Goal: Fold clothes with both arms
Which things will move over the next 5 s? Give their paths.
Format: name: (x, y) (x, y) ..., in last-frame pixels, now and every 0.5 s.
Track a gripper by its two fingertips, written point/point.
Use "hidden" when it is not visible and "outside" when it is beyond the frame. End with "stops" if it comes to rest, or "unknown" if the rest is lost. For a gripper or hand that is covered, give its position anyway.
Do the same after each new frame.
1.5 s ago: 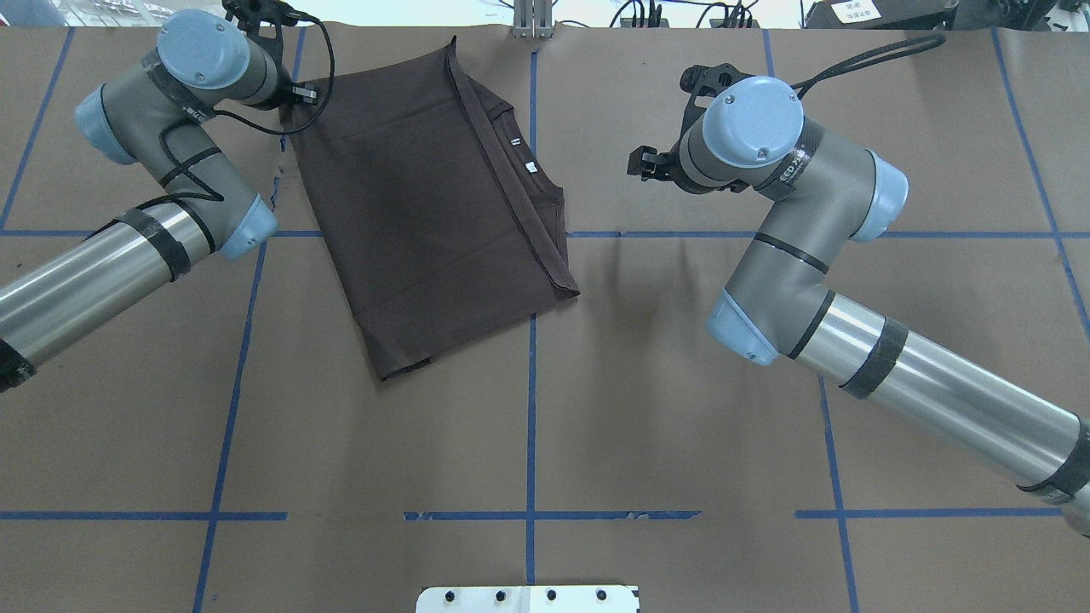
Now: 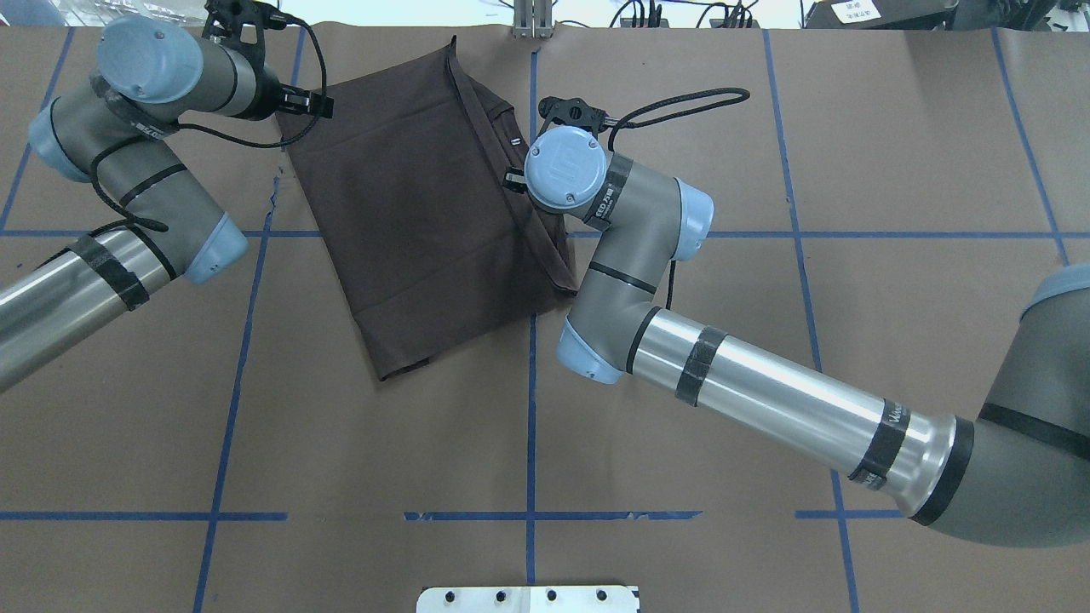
dark brown T-shirt: (433, 206) (434, 208) (436, 209) (438, 211) (491, 258) (546, 303) (557, 312) stops
robot's left gripper: (269, 97)/(326, 110) (265, 103)/(322, 115) (264, 103)/(321, 116) (267, 103)/(324, 116) (271, 104)/(328, 117) (286, 110)/(342, 122) (295, 129)/(350, 139) (270, 162)/(325, 171) (269, 170)/(324, 180) stops
robot's right gripper: (537, 190)/(565, 198) (543, 200)/(571, 206) (555, 204)/(558, 204) (563, 211)/(564, 211) (612, 293)/(613, 293) (683, 364)/(685, 364) (661, 378)/(702, 378) (635, 420)/(700, 407) (628, 461)/(678, 445) (647, 473)/(673, 463) (650, 471)/(661, 467)

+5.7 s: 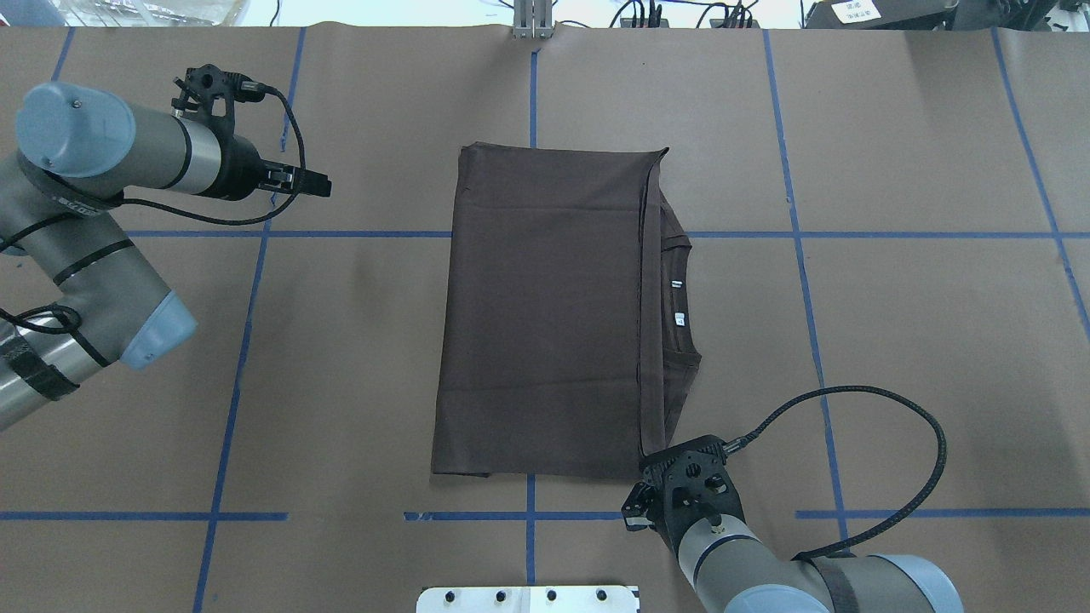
dark brown T-shirt: (557, 312) (566, 317) (576, 323) (583, 328) stops
robot's left gripper: (274, 180)/(328, 189) (276, 183)/(330, 192) (278, 186)/(332, 196) (280, 189)/(334, 199) (281, 189)/(335, 199) (283, 191)/(336, 202) (284, 193)/(338, 204) (285, 196)/(339, 206) stops
robot's right gripper: (647, 469)/(657, 466) (650, 466)/(652, 465) (679, 460)/(681, 460) (715, 474)/(718, 474) (691, 480)/(737, 477) (670, 454)/(734, 442) (673, 445)/(736, 428) (682, 428)/(744, 408) (694, 428)/(756, 407) (721, 411)/(783, 388) (750, 384)/(813, 362)

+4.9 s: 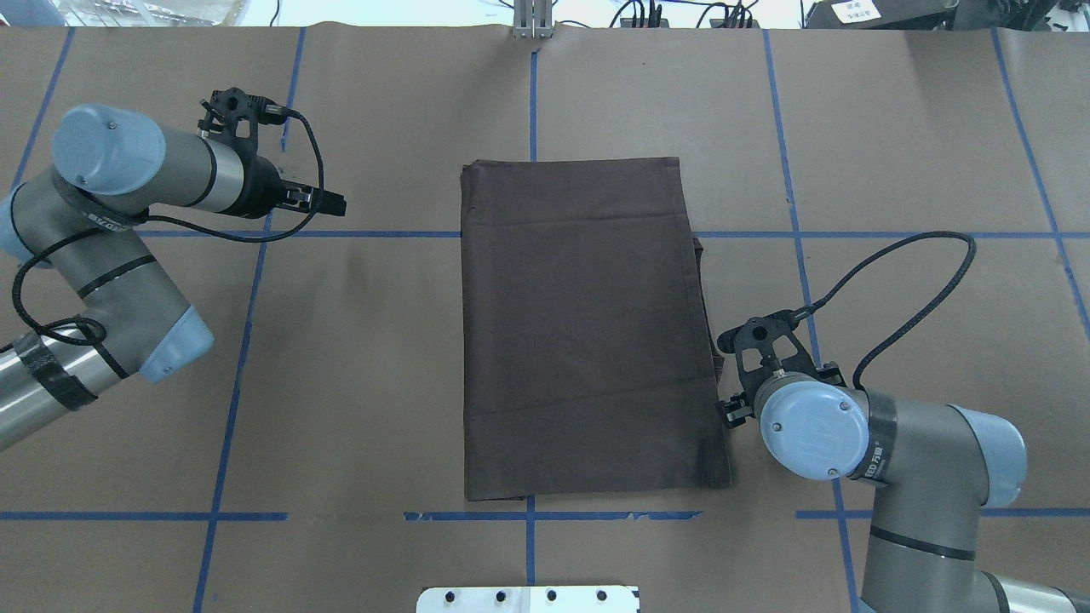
robot's left gripper: (291, 197)/(344, 208) (320, 215)/(374, 220) (358, 306)/(413, 302) (401, 417)/(447, 397) (447, 461)/(479, 444) (453, 479)/(487, 463) (455, 492)/(489, 476) (457, 494)/(490, 478) (462, 494)/(495, 479) (470, 493)/(499, 479) (485, 486)/(487, 485)
robot's right gripper: (749, 390)/(812, 368) (731, 370)/(793, 354) (718, 357)/(776, 363) (718, 347)/(776, 360) stops

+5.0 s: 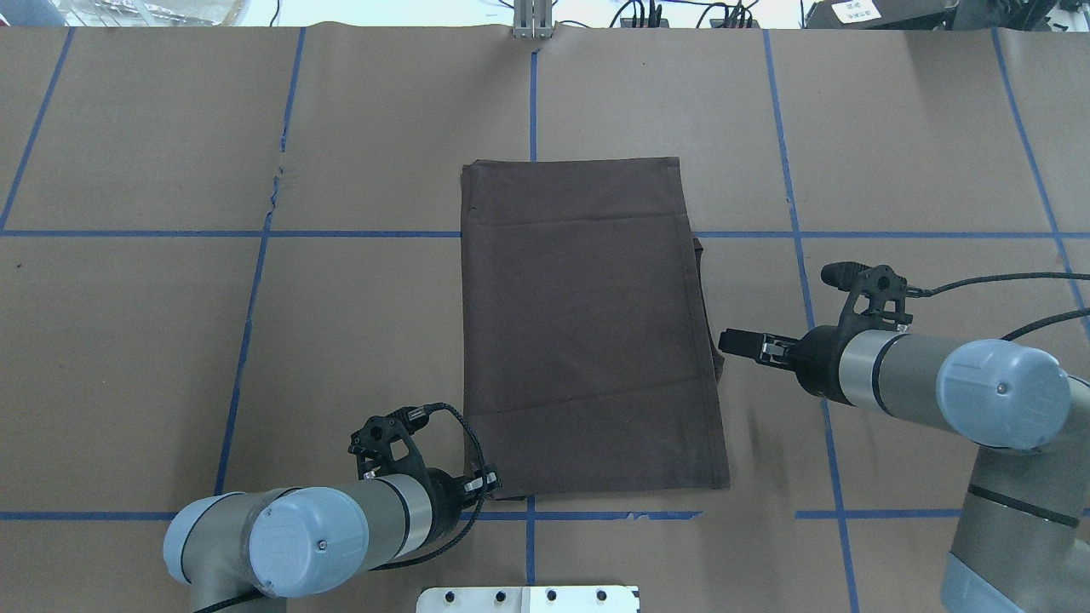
dark brown T-shirt: (586, 330) (586, 330) (586, 330) (586, 330) (586, 330) (586, 330) (586, 330) (586, 330) (584, 330) (567, 336) (553, 363)
robot's left gripper: (485, 486)/(487, 485) (486, 486)/(489, 485) (487, 484)/(490, 482) (487, 482)/(490, 481) (487, 482)/(490, 481) (487, 482)/(489, 481) (487, 483)/(489, 482) (488, 483)/(490, 482) (490, 471)/(493, 470) (463, 459)/(466, 458) (422, 471)/(426, 470)
robot's right gripper: (722, 340)/(780, 354) (697, 350)/(750, 377) (660, 385)/(716, 419) (650, 438)/(706, 472) (659, 460)/(712, 492) (661, 461)/(710, 490) (660, 459)/(693, 480) (667, 462)/(669, 463) (657, 446)/(658, 447) (646, 444)/(648, 445) (654, 476)/(656, 477)

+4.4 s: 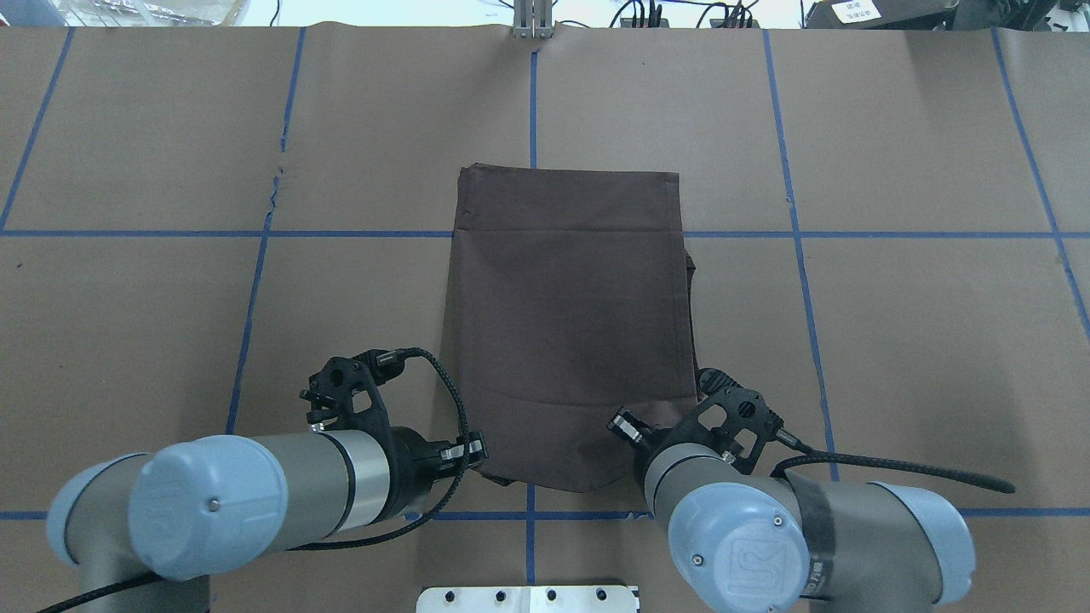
dark brown T-shirt: (571, 329) (557, 355) (545, 377) (543, 351) (544, 345) (546, 338) (547, 332) (549, 328) stops
robot's left gripper: (475, 455)/(478, 454) (427, 475)/(430, 473) (433, 386)/(437, 385) (439, 287)/(441, 286) (446, 260)/(449, 260) (444, 260)/(447, 259) (442, 259)/(445, 259) (416, 241)/(449, 238) (386, 230)/(448, 228) stops
robot's right gripper: (645, 436)/(647, 437) (655, 475)/(657, 476) (646, 427)/(648, 428) (630, 325)/(632, 326) (607, 283)/(609, 284) (615, 263)/(617, 264) (626, 259)/(627, 260) (596, 251)/(629, 267) (558, 276)/(618, 294) (572, 284)/(632, 292) (633, 228)/(691, 236)

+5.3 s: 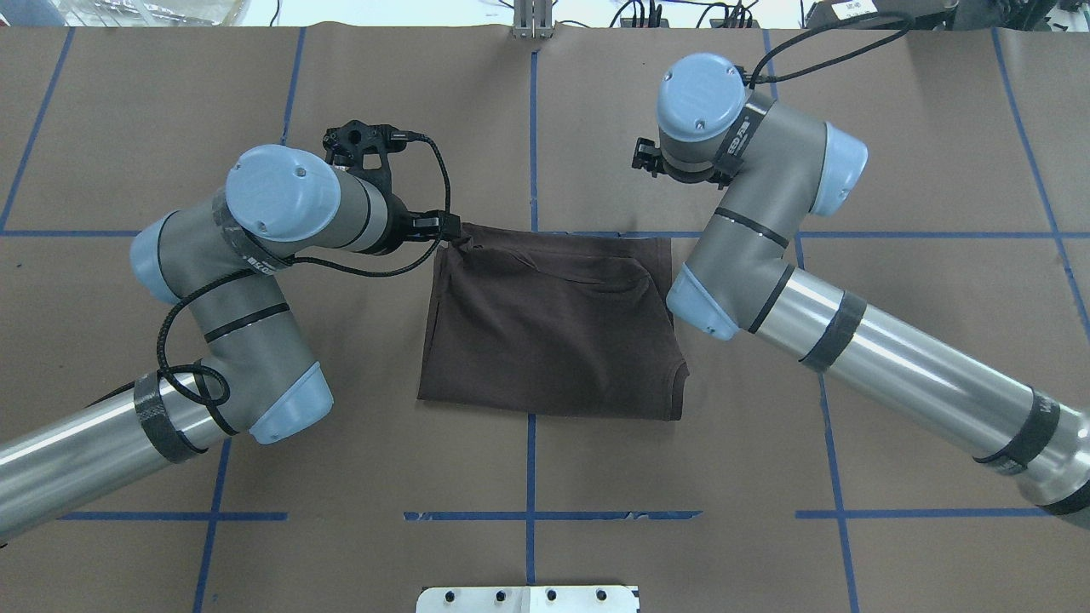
robot's left gripper: (387, 235)/(448, 233) (413, 248)/(473, 243) (434, 263)/(493, 258) (442, 262)/(500, 257) (438, 252)/(495, 247) (410, 213)/(468, 209) (418, 208)/(476, 203) (447, 254)/(506, 249) (452, 264)/(510, 261) (439, 267)/(497, 269) (426, 253)/(483, 258)
robot's right gripper: (658, 174)/(717, 185) (648, 147)/(711, 159) (650, 149)/(714, 161) stops

